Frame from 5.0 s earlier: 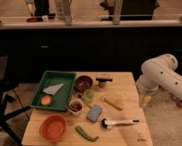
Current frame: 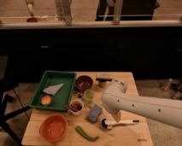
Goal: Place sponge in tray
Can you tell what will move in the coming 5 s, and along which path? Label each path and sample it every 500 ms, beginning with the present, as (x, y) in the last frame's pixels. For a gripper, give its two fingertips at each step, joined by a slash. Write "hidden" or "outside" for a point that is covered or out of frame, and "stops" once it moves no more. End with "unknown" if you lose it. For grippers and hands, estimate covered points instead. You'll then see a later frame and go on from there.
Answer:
robot's right gripper: (117, 121)/(101, 106) (114, 121)/(98, 106) (112, 122)/(96, 108) (111, 123)/(95, 109) (110, 122)/(94, 109) (108, 118)/(91, 107) (106, 116)/(89, 105) (105, 116)/(87, 106) (105, 117)/(88, 108) (105, 118)/(88, 109) (106, 119)/(90, 109)

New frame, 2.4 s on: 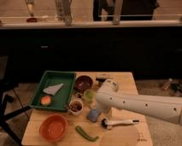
robot's right gripper: (108, 119)/(91, 107) (107, 116)/(89, 105) (105, 116)/(88, 106) (104, 117)/(87, 107) (105, 118)/(88, 109) (106, 119)/(89, 109) (107, 120)/(90, 110) (108, 120)/(91, 109) (105, 118)/(89, 108) (104, 117)/(89, 105) (104, 117)/(89, 105)

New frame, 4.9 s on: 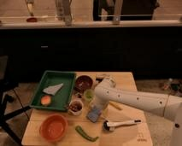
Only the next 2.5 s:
robot's right gripper: (104, 117)/(89, 105) (104, 117)/(89, 105) (103, 117)/(89, 106) (103, 117)/(88, 106) (100, 116)/(93, 110) (97, 113)/(96, 112)

